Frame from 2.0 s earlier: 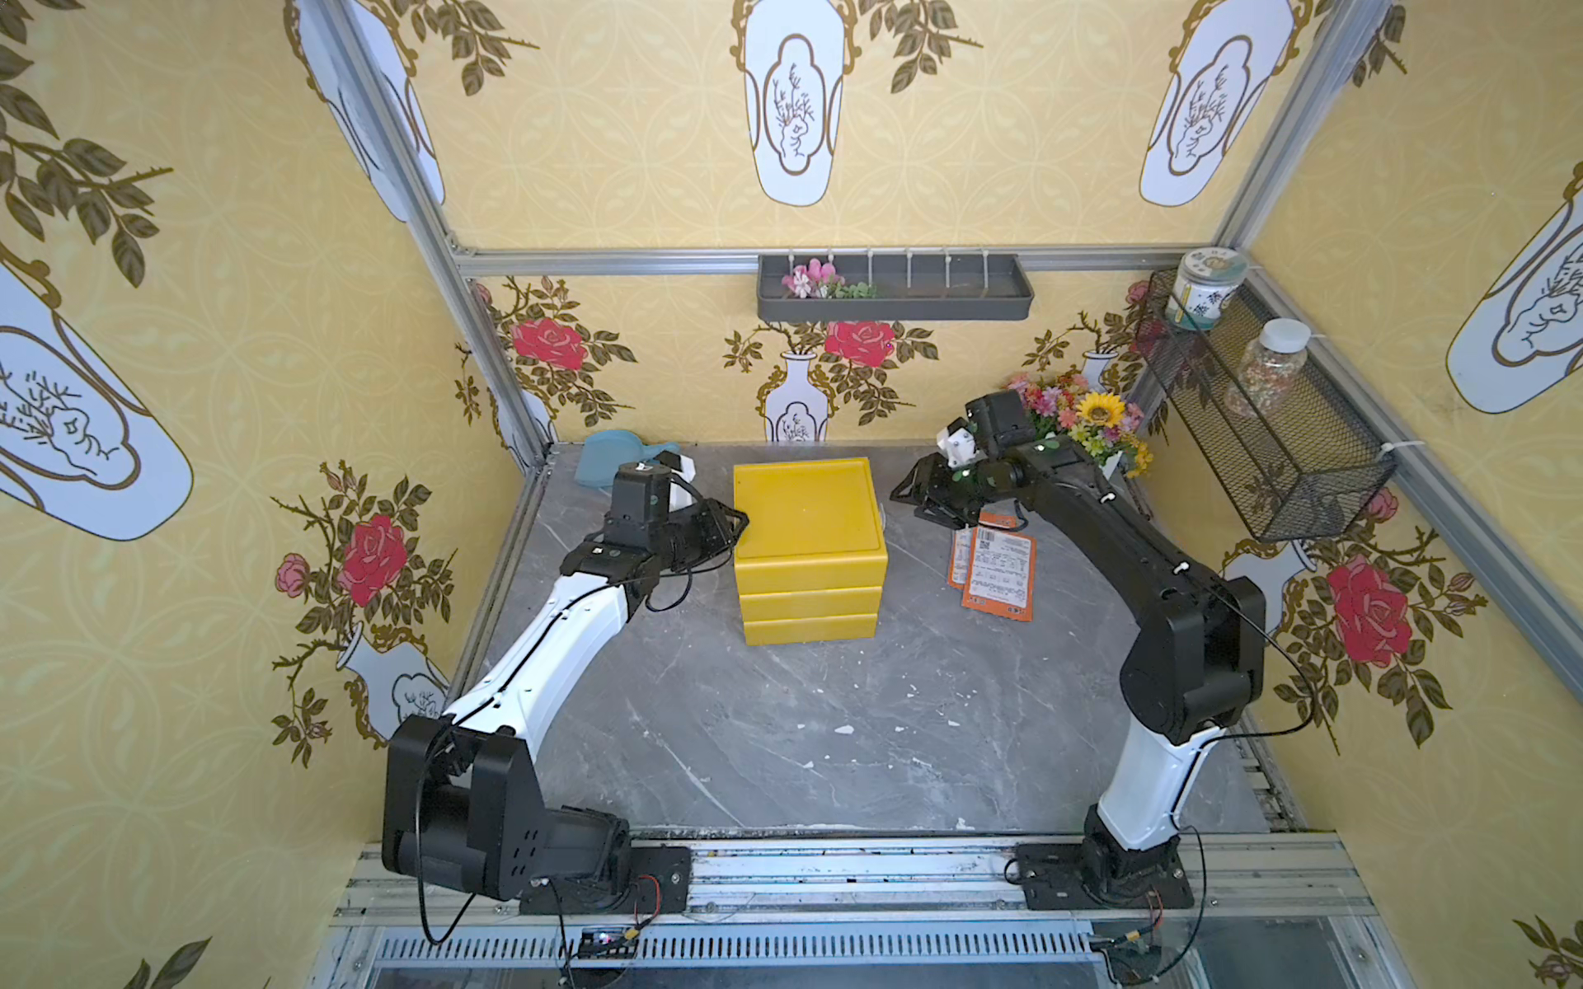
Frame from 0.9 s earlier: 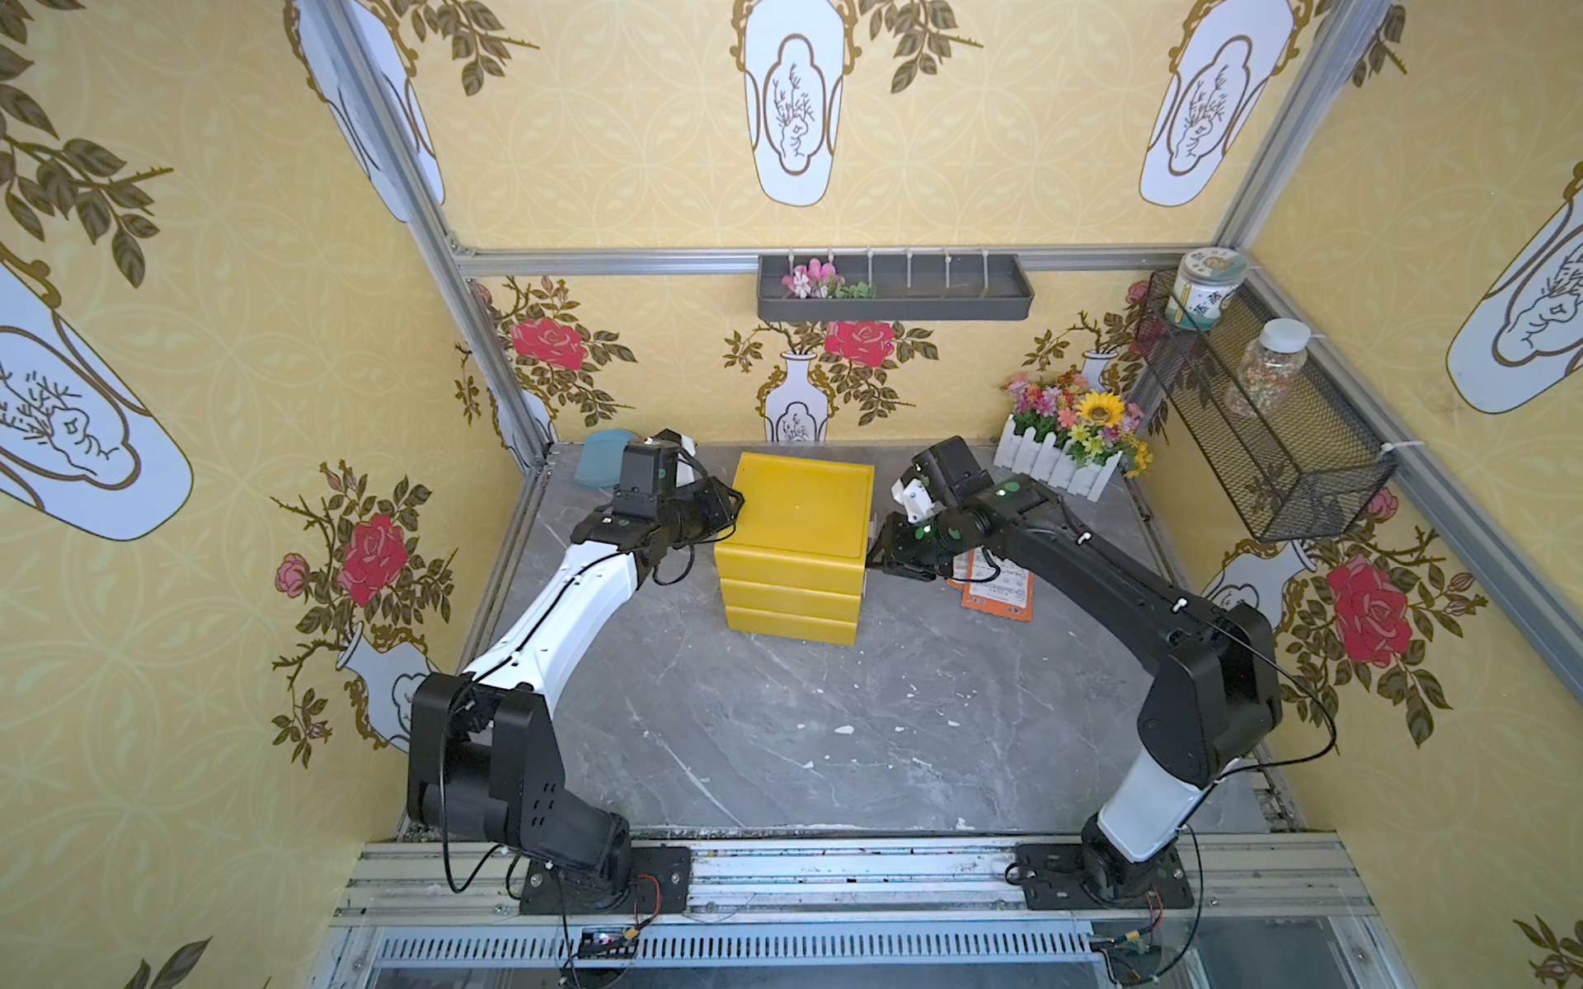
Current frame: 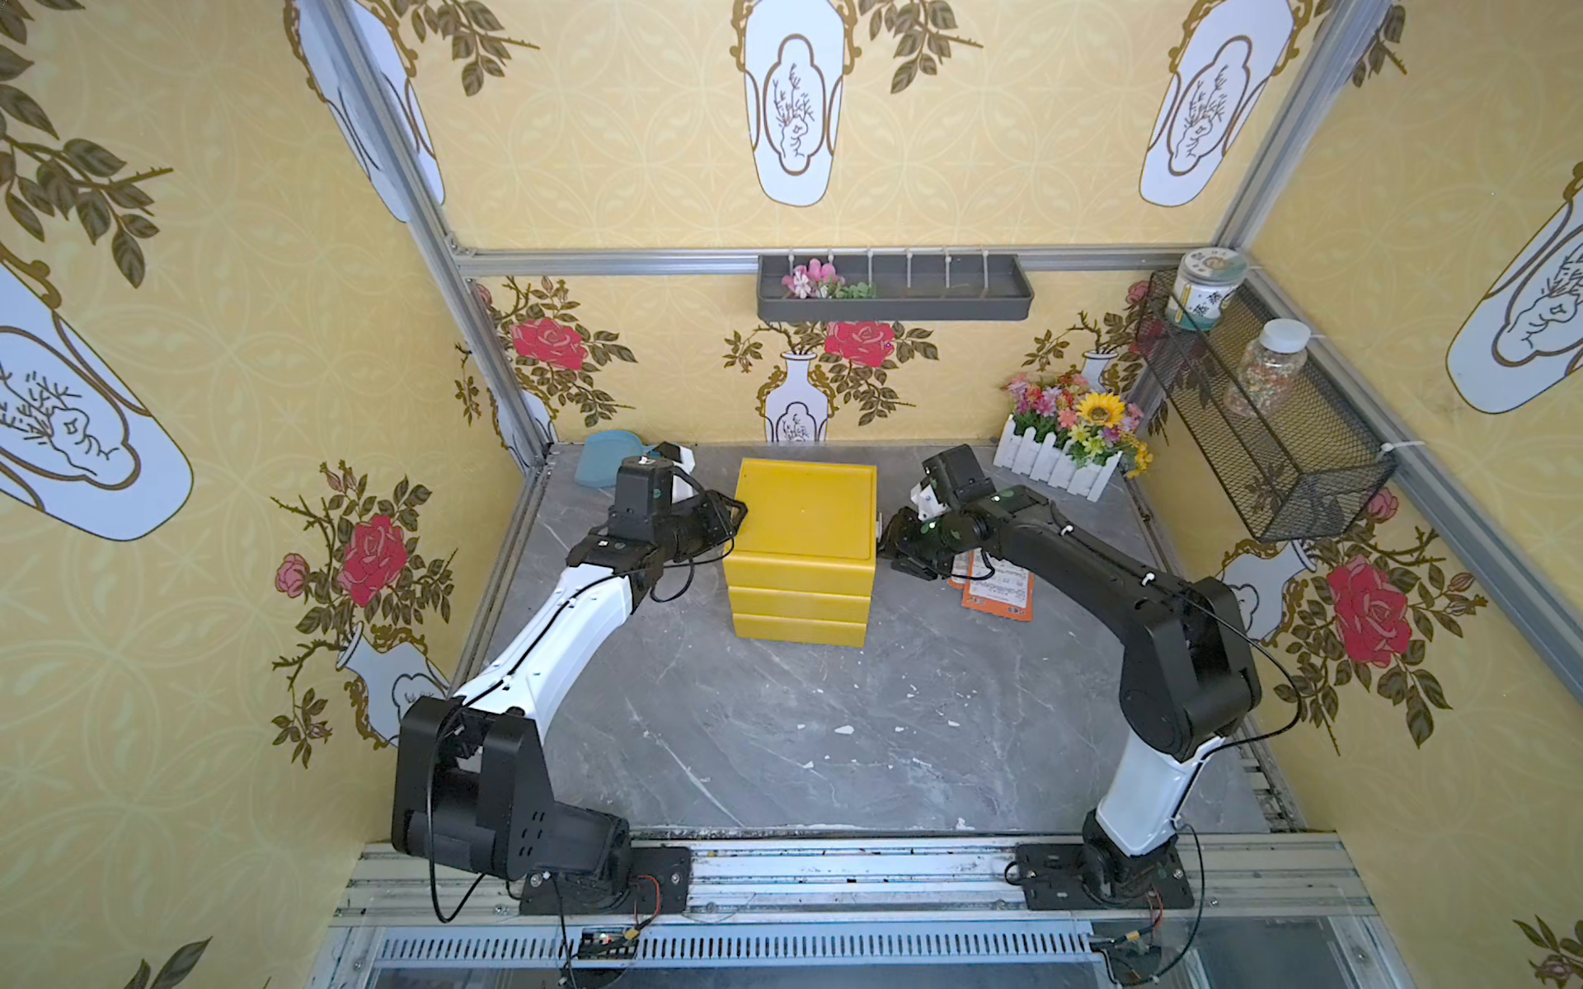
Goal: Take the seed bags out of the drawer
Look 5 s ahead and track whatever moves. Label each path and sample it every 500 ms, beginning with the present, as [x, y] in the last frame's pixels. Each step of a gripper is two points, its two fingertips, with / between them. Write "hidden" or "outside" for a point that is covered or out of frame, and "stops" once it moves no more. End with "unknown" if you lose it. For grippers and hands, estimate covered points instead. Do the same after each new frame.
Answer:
yellow drawer: hidden hidden [851, 561] [860, 561] [873, 561] stops
orange flower seed bag: hidden hidden [856, 559] [864, 560] [876, 561] stops
robot's right gripper: [870, 552]/[890, 564] [876, 550]/[883, 554] [903, 552]/[905, 552] [937, 551]/[939, 552] [944, 552]/[949, 554] [928, 519]/[945, 526] [890, 542]/[902, 547] [878, 548]/[889, 554] [883, 552]/[885, 553] [897, 541]/[899, 542] [916, 521]/[918, 522]

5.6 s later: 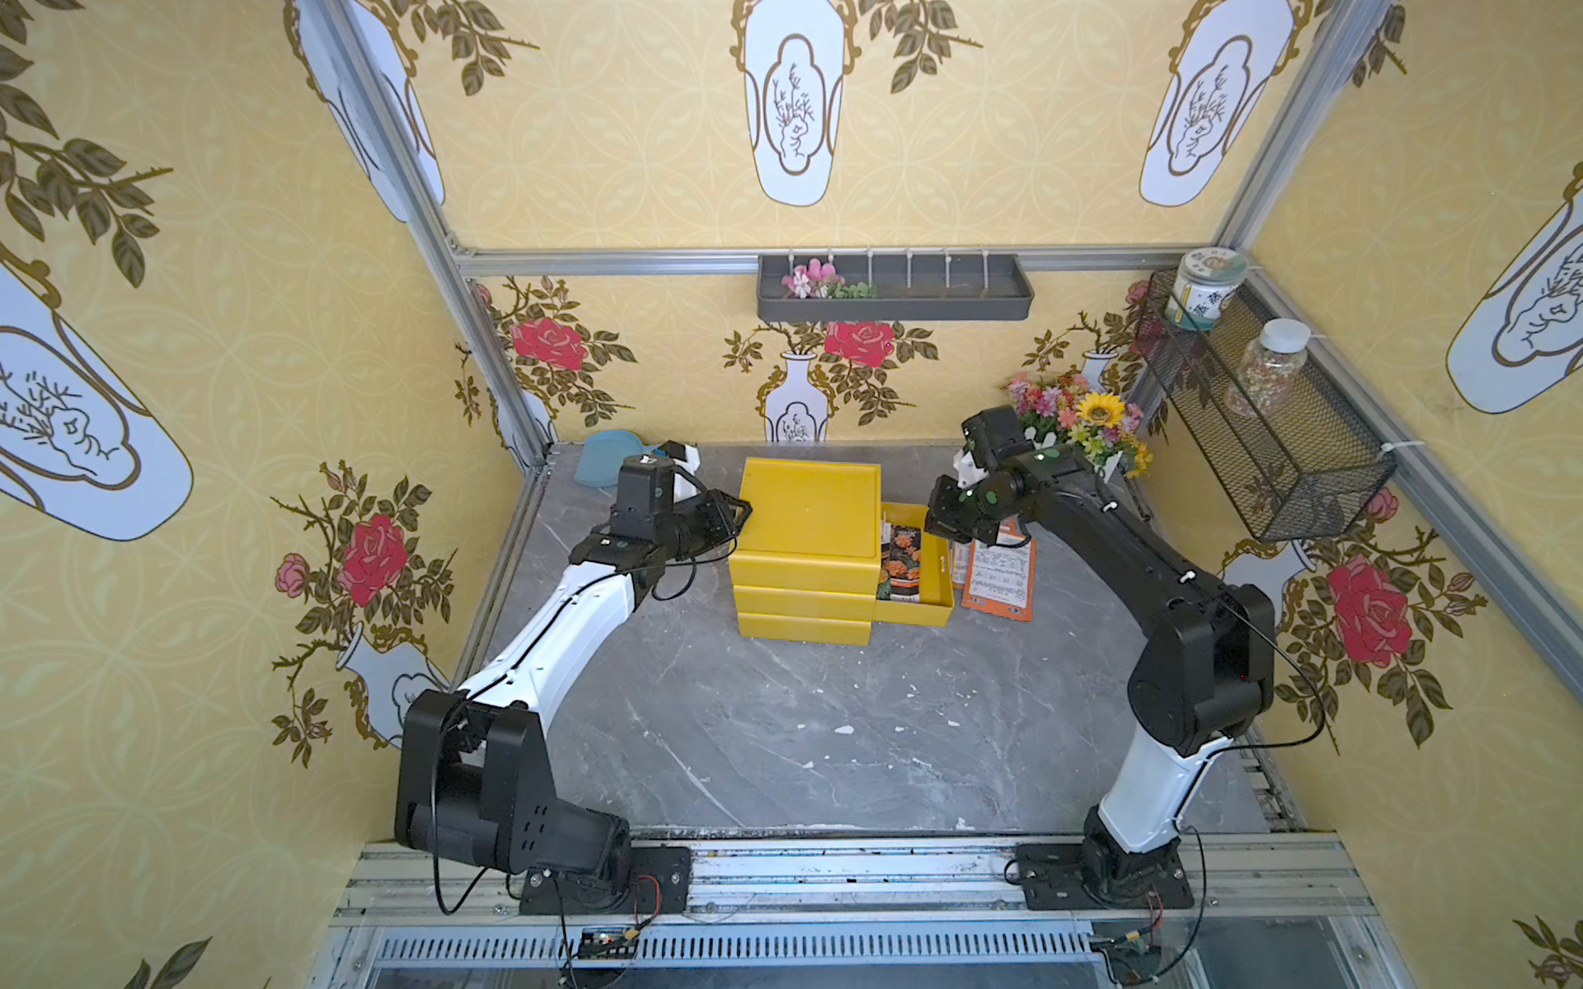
orange flower seed bag: [888, 564] [888, 564] [888, 564] [892, 558] [924, 541] [972, 521] [1007, 544] [1009, 590] [1019, 606] stops
robot's right gripper: [924, 528]/[928, 530] [888, 548]/[899, 553] [879, 550]/[888, 554] [885, 548]/[887, 549] [921, 526]/[922, 526] [997, 495]/[998, 496] [1039, 518]/[1041, 519] [1038, 559]/[1040, 559] [1038, 545]/[1067, 554] [937, 527]/[951, 531] [896, 559]/[902, 561]

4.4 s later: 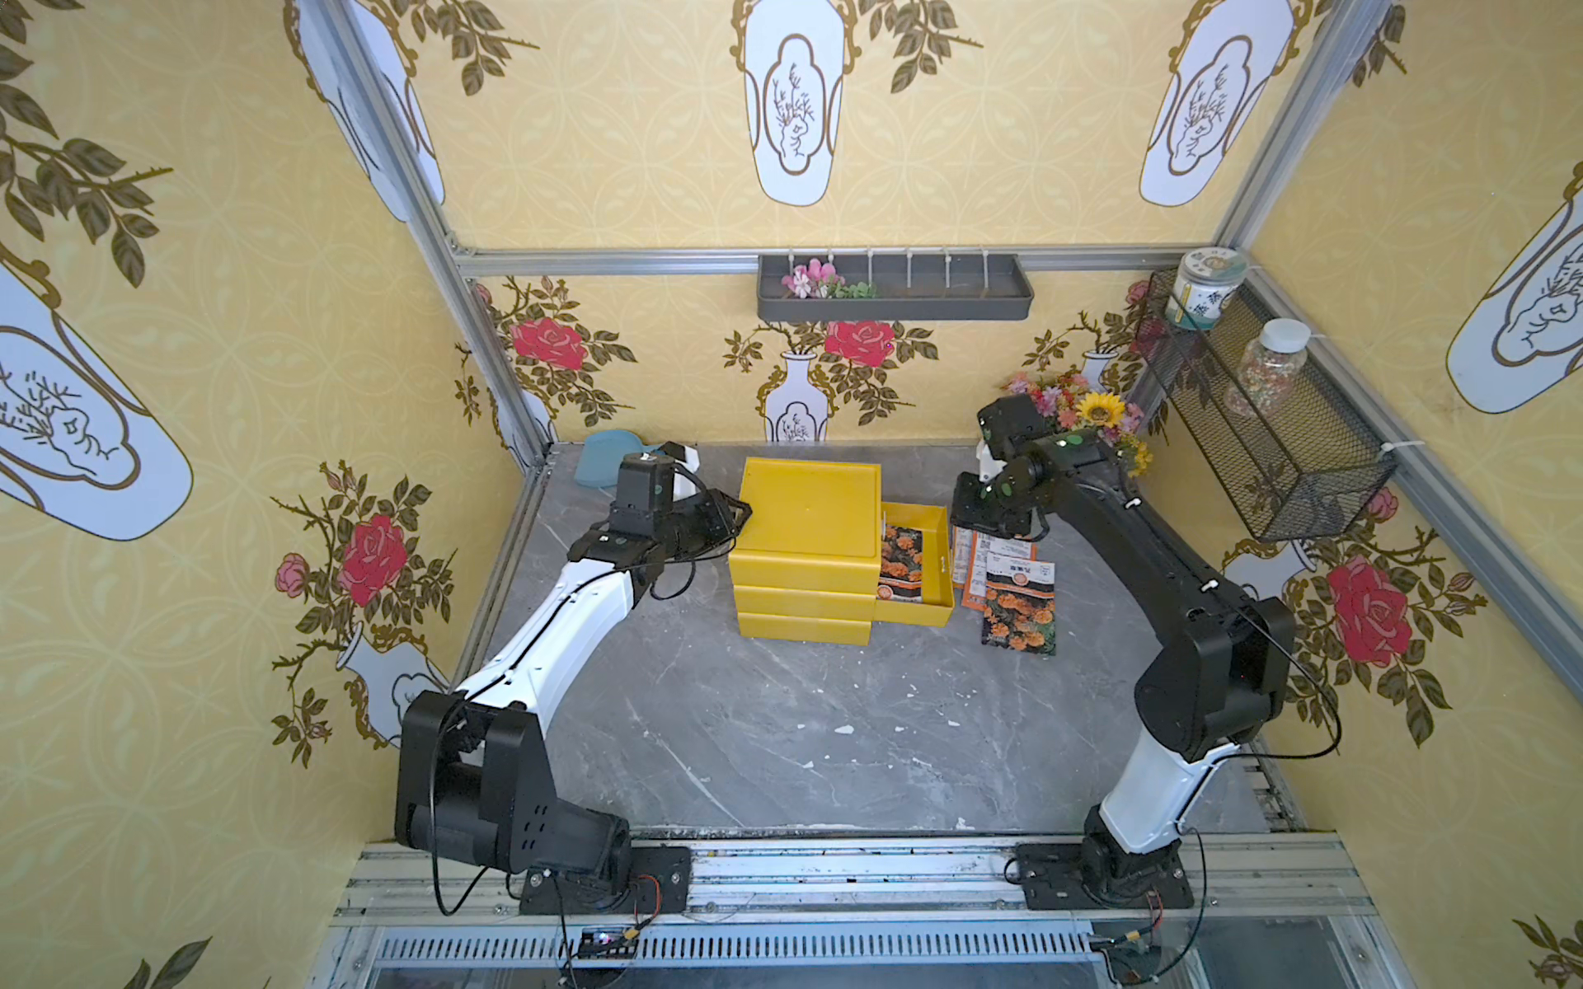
robot's right gripper: [952, 520]/[974, 526] [897, 555]/[903, 556] [887, 568]/[892, 570] [877, 557]/[886, 561] [886, 546]/[913, 554] [885, 554]/[918, 561] [886, 555]/[911, 562] [884, 557]/[891, 561] [883, 554]/[885, 555] [890, 540]/[892, 540] [931, 528]/[933, 529]

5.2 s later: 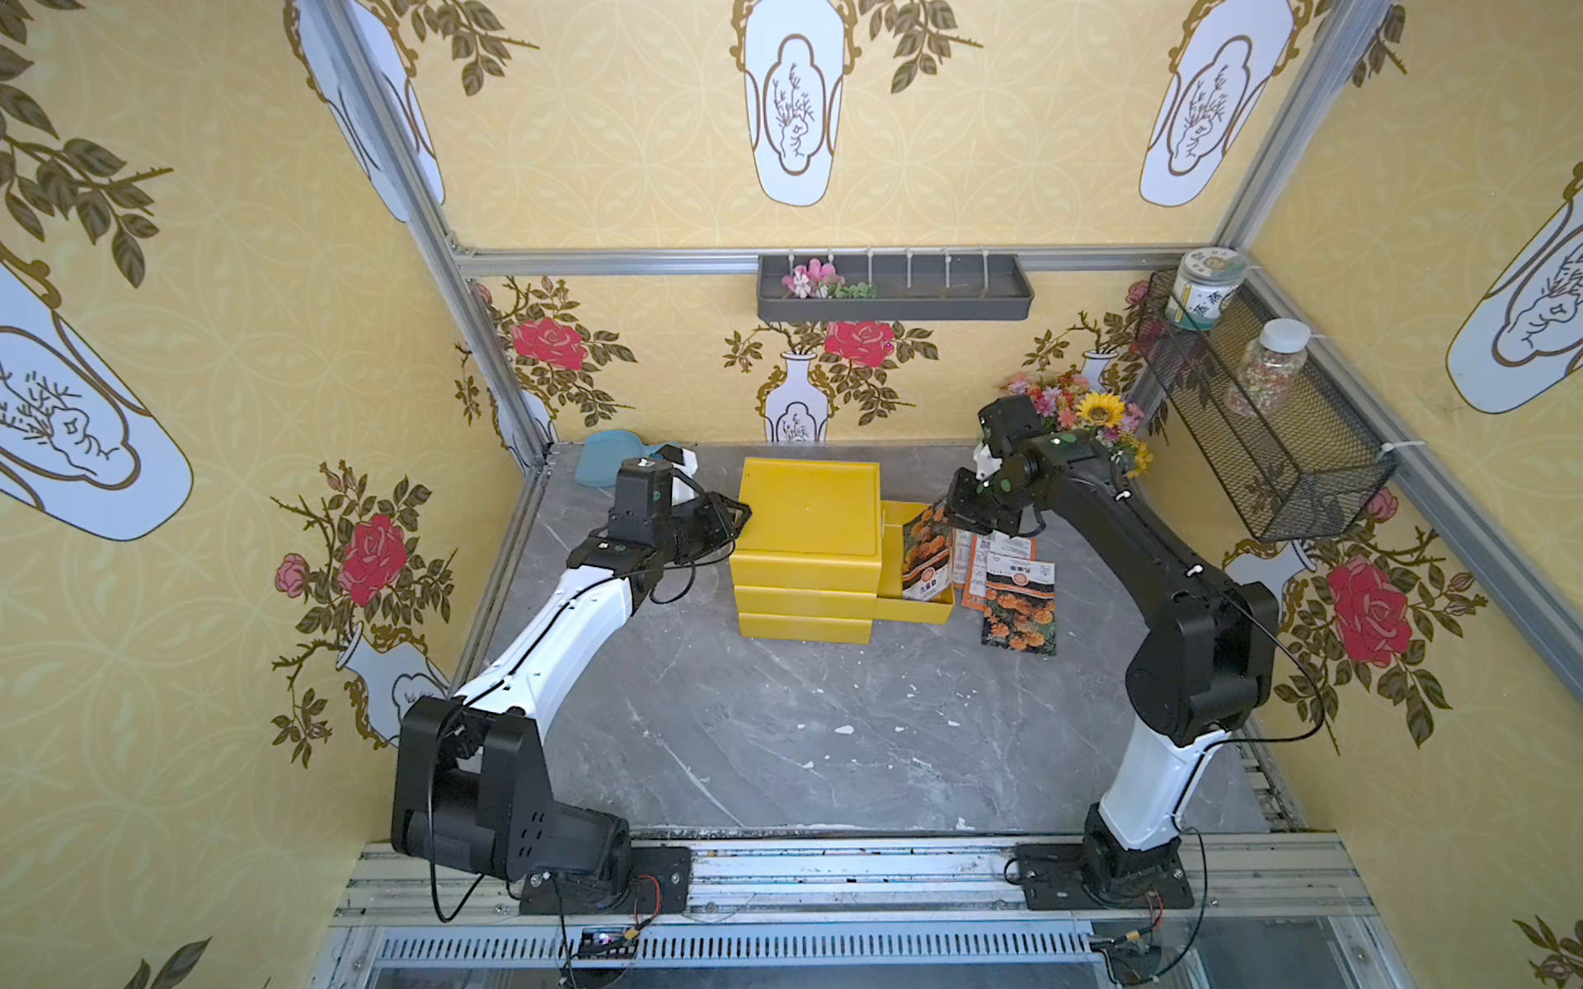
yellow drawer cabinet: [806, 549] [806, 549] [809, 549] [809, 549] [809, 549] [809, 549] [809, 549] [796, 548] [780, 546] stops
orange flower seed bag: [927, 551] [974, 532] [1022, 544] [1012, 593] [1020, 606] stops
robot's left gripper: [737, 521]/[750, 513] [738, 518]/[751, 510] [739, 516]/[752, 508] [739, 515]/[752, 508] [739, 516]/[752, 508] [738, 517]/[751, 509] [735, 519]/[751, 510] [727, 522]/[745, 511] [702, 523]/[720, 512] stops
robot's right gripper: [951, 521]/[953, 522] [1008, 501]/[1010, 502] [1052, 511]/[1054, 512] [1043, 563]/[1045, 564] [1065, 569]/[1091, 579] [992, 553]/[1018, 563] [943, 554]/[968, 565] [881, 552]/[903, 563] [850, 550]/[872, 561] [875, 562]/[897, 575] [847, 568]/[867, 580]

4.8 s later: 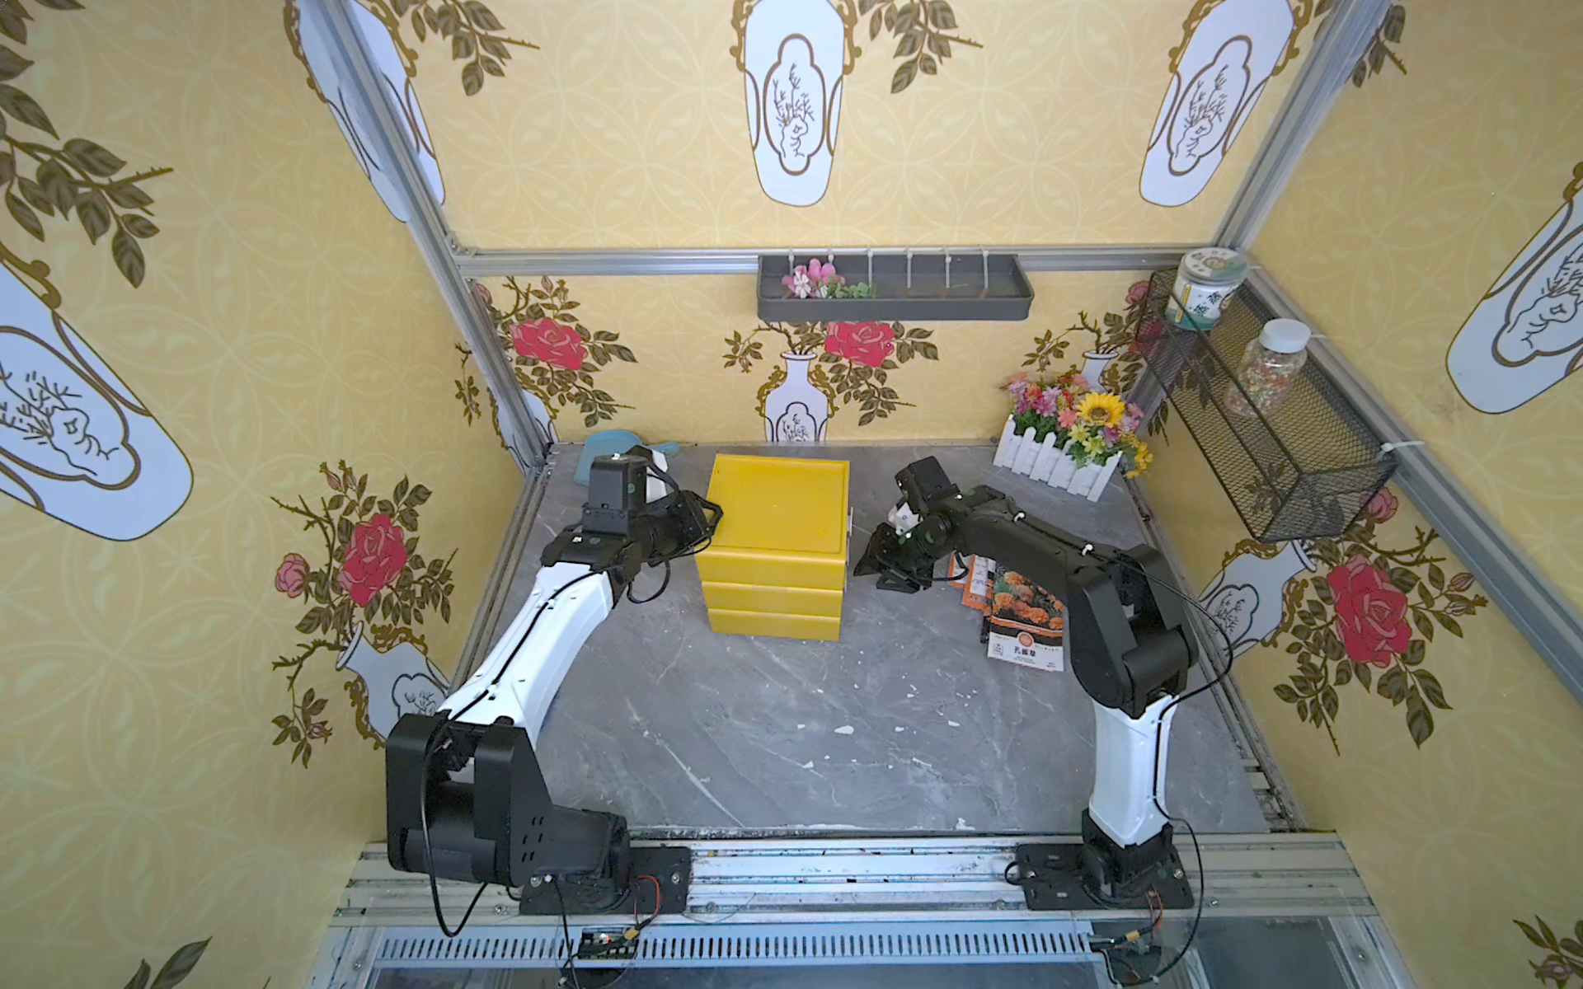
yellow drawer: hidden hidden [784, 584] [836, 584] [859, 584] stops
pink flower seed bag: hidden hidden hidden [821, 586] [842, 586] [846, 586] [846, 586] [846, 586] [845, 584] [850, 577] [868, 571]
robot's right gripper: [856, 571]/[877, 584] [843, 570]/[862, 581] [851, 573]/[857, 577] [902, 580]/[904, 581] [925, 578]/[930, 581] [912, 550]/[929, 557] [867, 574]/[885, 581] [859, 587]/[877, 595] [860, 589]/[861, 589] [870, 574]/[871, 575] [889, 559]/[890, 560]

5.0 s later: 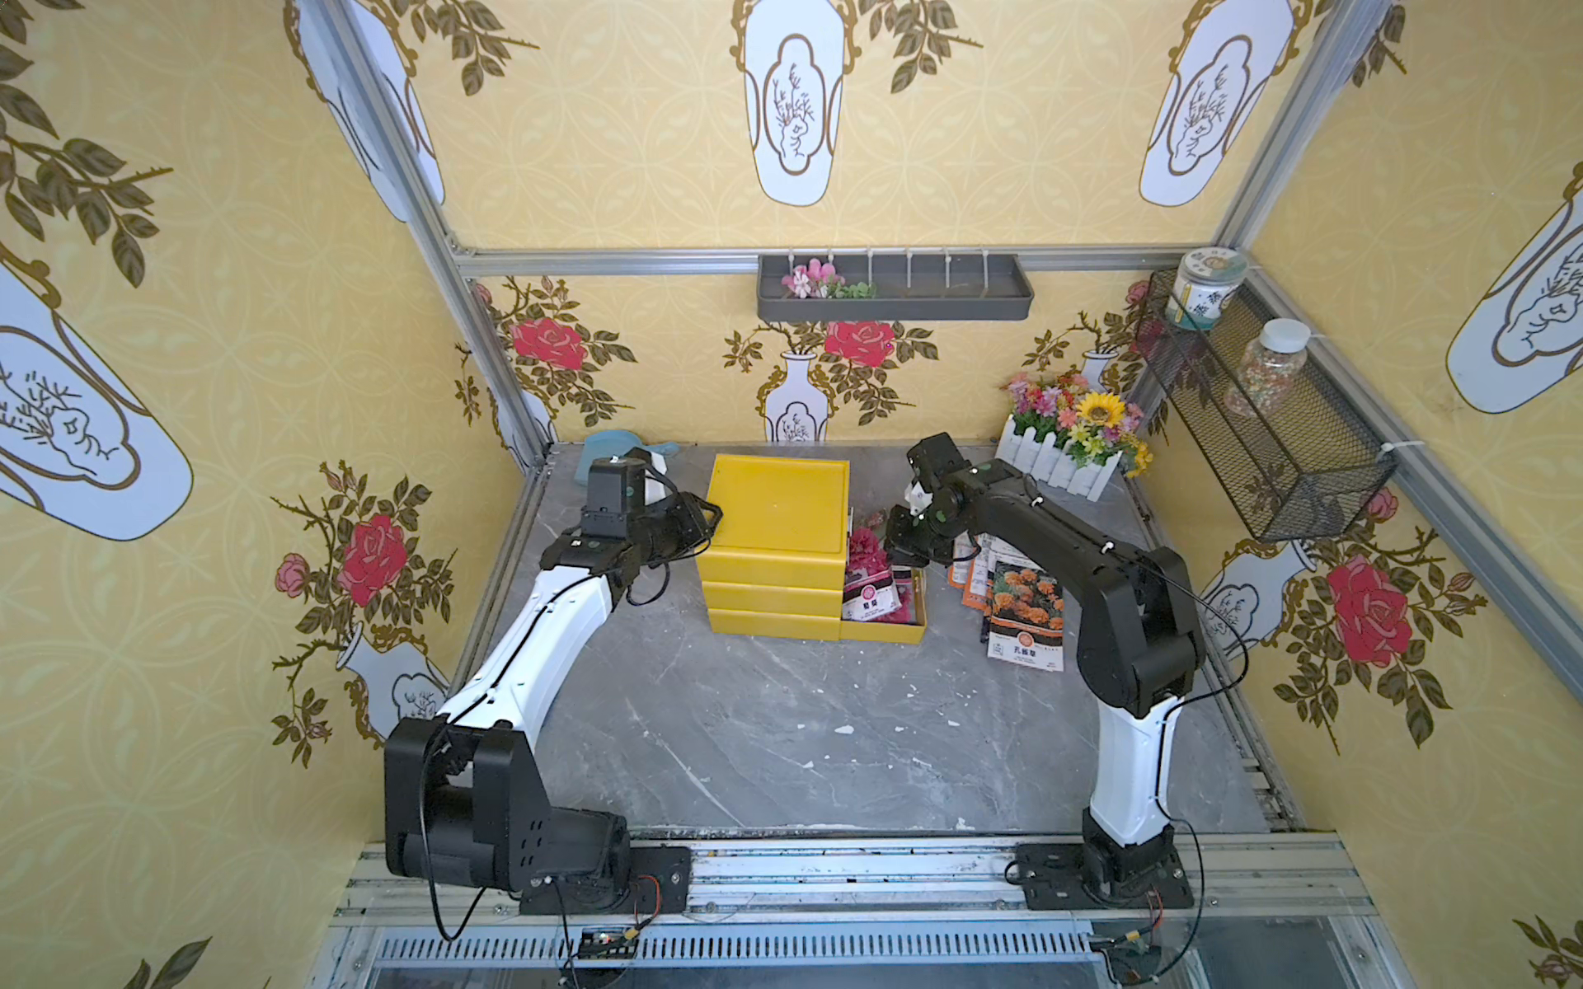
pink flower seed bag: [868, 571] [909, 549] [958, 545] [998, 586] [1025, 619] stops
robot's right gripper: [889, 559]/[890, 560] [918, 540]/[920, 540] [1000, 525]/[1002, 526] [1035, 587]/[1036, 588] [1039, 583]/[1059, 593] [913, 564]/[918, 565] [878, 590]/[880, 591] [861, 597]/[863, 598] [859, 584]/[869, 588] [875, 587]/[901, 593] [871, 590]/[899, 596]

